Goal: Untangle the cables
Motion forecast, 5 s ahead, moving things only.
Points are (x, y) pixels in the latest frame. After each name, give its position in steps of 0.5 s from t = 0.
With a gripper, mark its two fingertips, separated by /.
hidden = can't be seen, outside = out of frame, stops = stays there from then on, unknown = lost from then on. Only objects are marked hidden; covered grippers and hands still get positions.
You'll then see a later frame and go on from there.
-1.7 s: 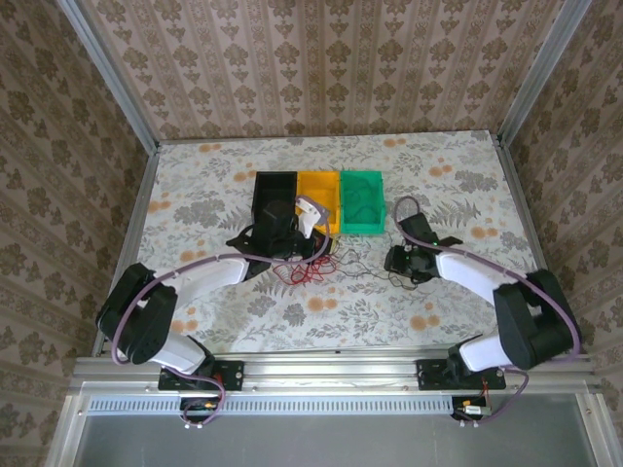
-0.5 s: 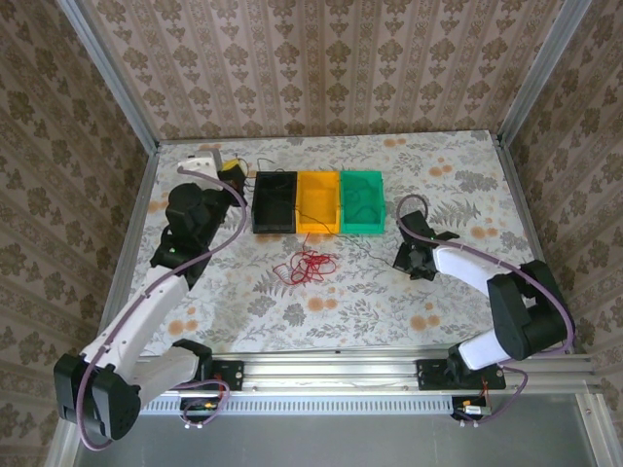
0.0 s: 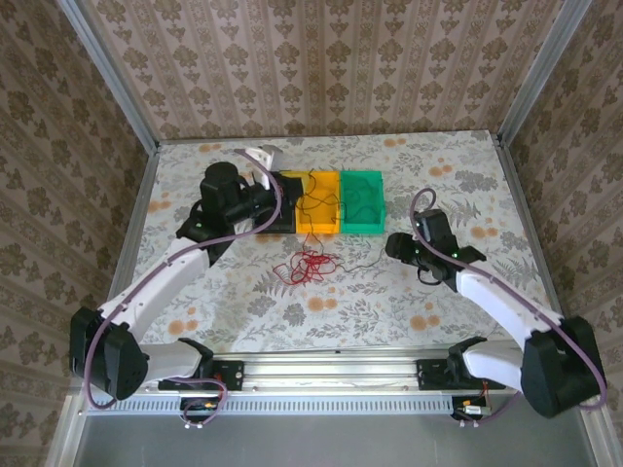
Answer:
black cable: (317, 210) (299, 198) (280, 186) (272, 178) (306, 186) (332, 195) (328, 206) stops
black cable: (358, 260) (363, 259) (369, 258) (375, 257) (385, 256) (393, 256) (391, 259) (387, 263) (387, 263) (369, 220) (337, 195)
robot's left gripper: (306, 177)/(306, 177) (317, 187)/(317, 187) (313, 182)/(313, 182) (256, 166)/(256, 166) (294, 151)/(294, 151) (317, 176)/(317, 176) (300, 171)/(321, 170) (264, 179)/(286, 174) (257, 184)/(278, 178) (244, 191)/(264, 183) (227, 211)/(247, 200)
robot's right gripper: (391, 244)/(406, 249) (334, 248)/(349, 244) (327, 240)/(327, 240) (410, 247)/(410, 247) (420, 249)/(420, 249) (419, 249)/(419, 249) (411, 246)/(411, 246) (391, 255)/(406, 260) (395, 258)/(399, 259) (394, 230)/(394, 230) (343, 181)/(343, 181)

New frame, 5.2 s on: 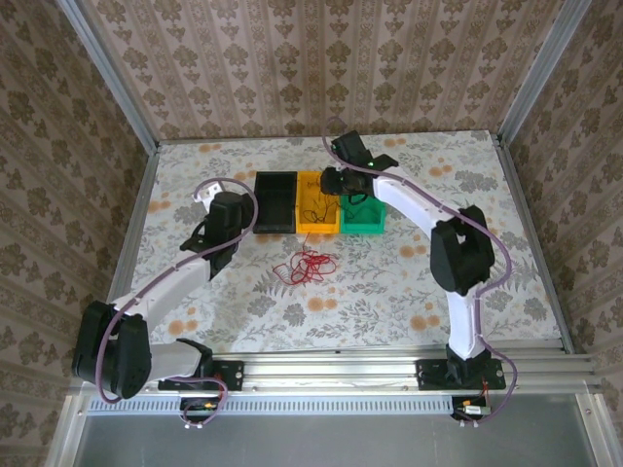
black cable: (328, 207) (328, 207) (328, 207) (328, 207) (328, 207) (327, 207) (325, 206) (321, 202) stops
robot's left gripper: (223, 211)/(243, 200) (225, 213)/(245, 203) (229, 215)/(249, 204) (233, 214)/(252, 204) (235, 214)/(253, 204) (235, 213)/(253, 203) (235, 213)/(254, 203) (238, 218)/(257, 209) (263, 228)/(284, 226) (304, 257)/(319, 262) (315, 254)/(319, 255)
robot's right gripper: (327, 184)/(338, 184) (341, 200)/(356, 202) (335, 206)/(349, 208) (334, 209)/(346, 210) (338, 217)/(349, 217) (346, 218)/(347, 218) (347, 209)/(347, 209) (323, 188)/(327, 188) (332, 197)/(345, 197) (342, 233)/(355, 233) (335, 251)/(347, 250)

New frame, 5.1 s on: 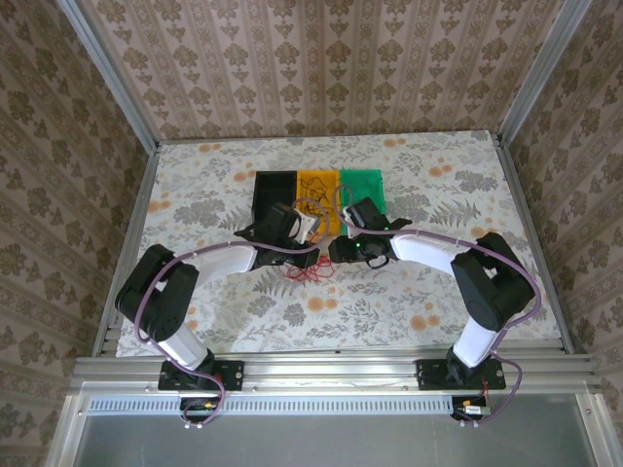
red cable: (310, 267) (306, 265) (307, 258) (287, 229) (295, 239) (318, 268) (335, 290) stops
red cable: (309, 269) (305, 267) (313, 259) (320, 244) (328, 244) (337, 251) (344, 257) stops
red cable: (311, 268) (308, 267) (318, 259) (330, 250) (337, 250) (343, 255) stops
robot's left gripper: (317, 255)/(317, 255) (314, 251)/(314, 251) (292, 245)/(292, 245) (248, 203)/(249, 203) (198, 177)/(198, 177) (161, 141)/(161, 141) (298, 240)/(309, 244) (322, 274)/(332, 281) (302, 271)/(316, 284) (304, 251)/(320, 261) (332, 242)/(346, 254)
robot's right gripper: (332, 255)/(345, 253) (318, 265)/(330, 263) (344, 265)/(344, 265) (368, 266)/(368, 266) (372, 265)/(372, 265) (374, 266)/(374, 266) (368, 260)/(383, 260) (349, 256)/(367, 255) (335, 270)/(354, 264) (330, 308)/(342, 298) (346, 300)/(346, 300)

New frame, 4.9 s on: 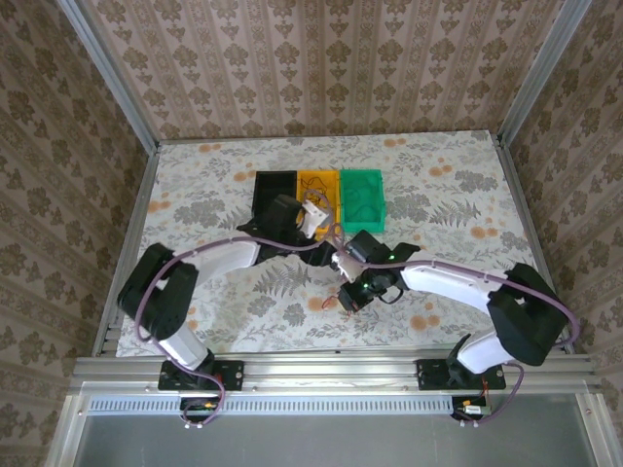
red cable: (337, 287) (338, 284) (337, 280) (332, 273) (326, 267) (329, 265) (330, 248) (358, 241) (385, 242) (372, 263) (405, 244)
red cable: (344, 254) (350, 258) (350, 263) (339, 269) (328, 275) (328, 275) (316, 267) (307, 264) (303, 264) (299, 271) (273, 261)
red cable: (346, 255) (352, 259) (351, 265) (340, 274) (329, 283) (328, 282) (316, 276) (306, 271) (300, 268) (301, 274) (275, 261)
robot's left gripper: (321, 242)/(335, 253) (344, 252)/(357, 263) (318, 253)/(330, 258) (295, 253)/(313, 263) (296, 260)/(313, 270) (315, 246)/(328, 255) (309, 241)/(309, 242) (271, 243)/(271, 243) (265, 255)/(265, 255) (268, 256)/(268, 256) (226, 264)/(226, 264)
robot's right gripper: (343, 304)/(343, 304) (346, 293)/(346, 293) (334, 274)/(334, 274) (319, 258)/(319, 258) (321, 244)/(321, 244) (323, 244)/(323, 244) (343, 238)/(343, 238) (408, 230)/(408, 230) (430, 246)/(430, 246) (391, 256)/(391, 256) (451, 242)/(451, 242)

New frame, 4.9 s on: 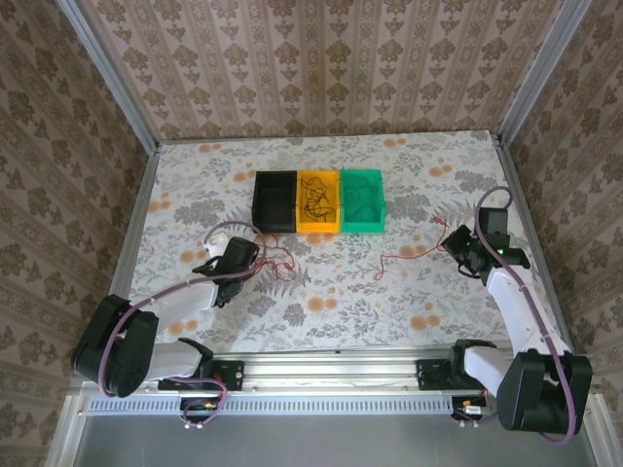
red cable: (415, 250) (364, 219) (314, 187) (274, 166) (275, 185) (275, 196) stops
red cable: (272, 261) (279, 264) (286, 268) (292, 270) stops
red cable: (273, 260) (283, 264) (293, 267) (301, 270) stops
robot's left gripper: (227, 264)/(227, 264) (259, 263)/(259, 263) (236, 249)/(253, 241) (197, 262)/(212, 248) (198, 264)/(213, 250) (204, 259)/(220, 246) (210, 259)/(227, 247) (213, 258)/(229, 247) (223, 253)/(240, 244) (261, 264)/(278, 262) (267, 272)/(281, 273)
robot's right gripper: (451, 244)/(451, 244) (403, 205)/(403, 205) (320, 166)/(320, 166) (281, 161)/(281, 161) (284, 188)/(284, 188) (286, 196)/(286, 196) (277, 210)/(277, 210) (274, 210)/(280, 206) (267, 185)/(281, 178) (297, 251)/(310, 245) (299, 263)/(312, 258)

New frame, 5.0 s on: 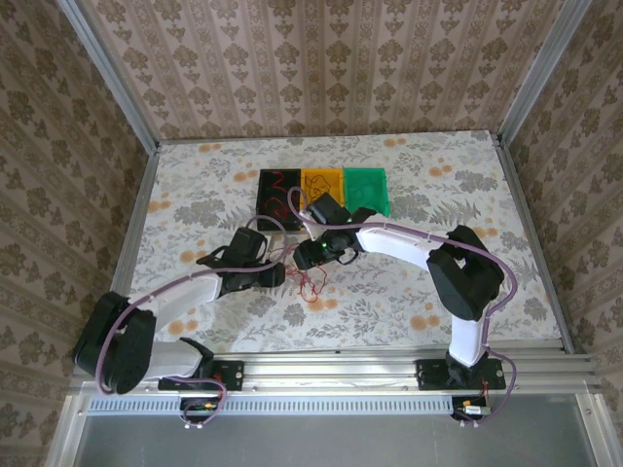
red cable: (292, 270) (291, 271) (277, 270) (275, 266) (273, 246) (199, 178) (245, 165) (267, 176) (274, 189) (281, 201) hidden
red cable: (301, 270) (301, 270) (299, 269) (324, 266) (339, 261) (348, 264) (356, 266) stops
robot's left gripper: (267, 273)/(281, 273) (273, 280)/(273, 280) (259, 267)/(259, 267) (238, 265)/(239, 265) (244, 243)/(244, 243) (190, 194)/(190, 194) (247, 179)/(247, 179) (279, 191)/(279, 191) (286, 196)/(286, 196) (283, 196)/(291, 194) (294, 192)/(309, 195)
robot's right gripper: (299, 263)/(312, 258) (292, 268)/(305, 264) (309, 275)/(323, 269) (361, 269)/(376, 270) (367, 266)/(382, 269) (367, 265)/(382, 269) (367, 255)/(382, 258) (366, 245)/(381, 248) stops

